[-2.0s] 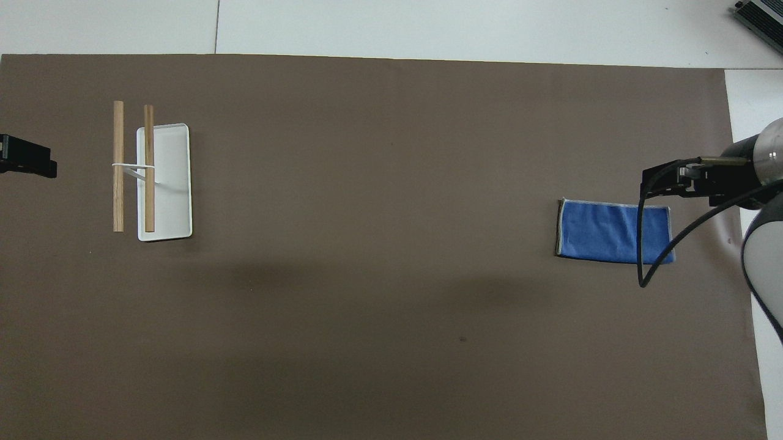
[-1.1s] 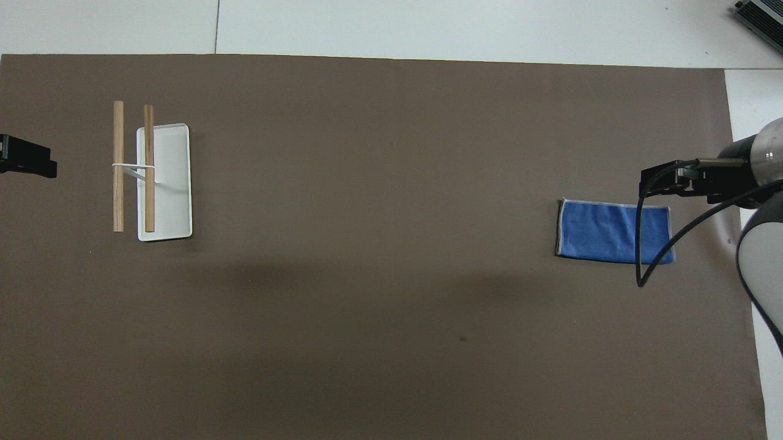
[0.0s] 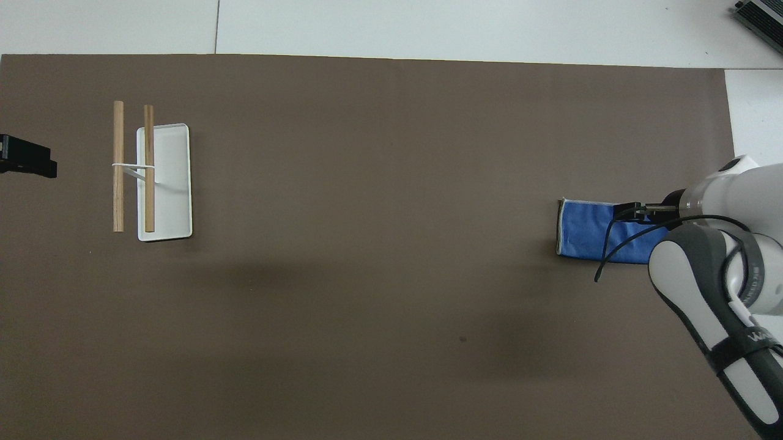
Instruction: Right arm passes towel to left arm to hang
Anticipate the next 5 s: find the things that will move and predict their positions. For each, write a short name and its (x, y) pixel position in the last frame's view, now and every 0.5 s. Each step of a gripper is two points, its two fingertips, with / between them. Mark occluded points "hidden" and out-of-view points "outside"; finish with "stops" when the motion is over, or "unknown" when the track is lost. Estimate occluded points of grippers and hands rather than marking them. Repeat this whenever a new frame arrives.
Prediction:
blue towel: (615, 232) (615, 232) (615, 232) (616, 232) (617, 229) (610, 208) (578, 170) (497, 162) (408, 155) (387, 155) (387, 155)
robot's left gripper: (48, 169)/outside (48, 169)/outside (48, 169)/outside (48, 169)/outside (48, 169)/outside (48, 169)/outside (48, 169)/outside (48, 169)/outside (48, 169)/outside (57, 175)/outside (94, 172)/(34, 186)
robot's right gripper: (661, 220)/(615, 217) (637, 219)/(595, 216) (633, 233)/(593, 231) (625, 236)/(594, 235) (609, 236)/(604, 235) (627, 213)/(621, 213) (592, 175)/(587, 174) (501, 170)/(496, 168) (414, 159)/(409, 155) (394, 158)/(390, 154) (394, 158)/(390, 154)

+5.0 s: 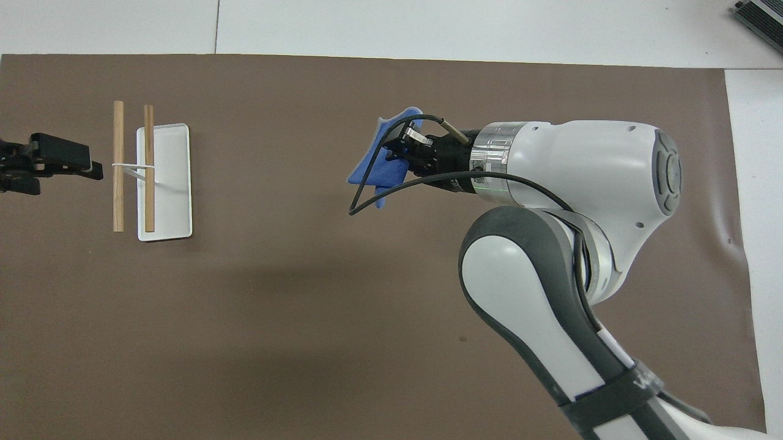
robot's left gripper: (95, 172)/(35, 186) (176, 161)/(139, 198) (231, 143)/(216, 194) (287, 140)/(287, 193) (325, 142)/(331, 190) (341, 141)/(348, 187) (358, 150)/(365, 193) (361, 153)/(367, 193) (365, 160)/(368, 180) (367, 169)/(367, 171) (360, 165)/(360, 166)

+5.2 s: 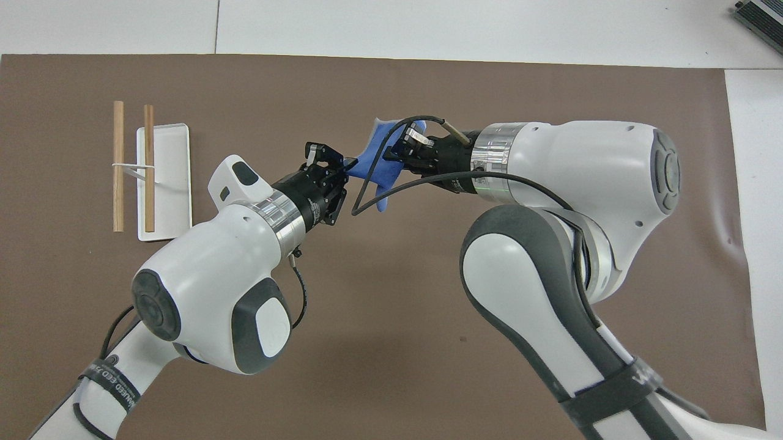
blue towel: (384, 158) (286, 162) (215, 163) (158, 157) (126, 150) (124, 153) (133, 156) (141, 161) stops
robot's left gripper: (351, 160)/(351, 161) (271, 139)/(271, 140) (190, 130)/(190, 131) (108, 126)/(108, 127) (43, 120)/(43, 121) (45, 140)/(45, 141) (67, 170)/(68, 171) (86, 190)/(86, 192) (82, 177)/(83, 208) (84, 166)/(84, 204) (41, 164)/(29, 206)
robot's right gripper: (397, 161)/(390, 154) (499, 164)/(462, 135) (595, 182)/(543, 164) (645, 219)/(584, 209) (650, 219)/(590, 214) (649, 211)/(592, 207) (656, 203)/(598, 199) (671, 196)/(610, 192) (665, 195)/(603, 193) (666, 198)/(604, 197) (671, 210)/(608, 211)

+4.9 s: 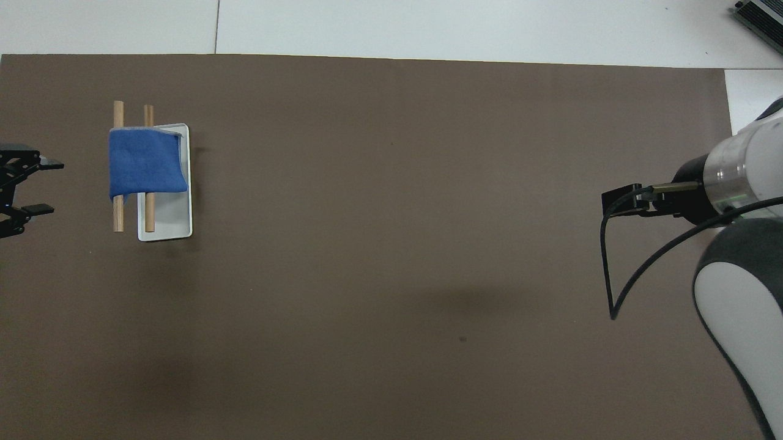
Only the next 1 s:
robot's left gripper: (52, 164)/(43, 206) (27, 171)/outside (59, 180)/(3, 205)

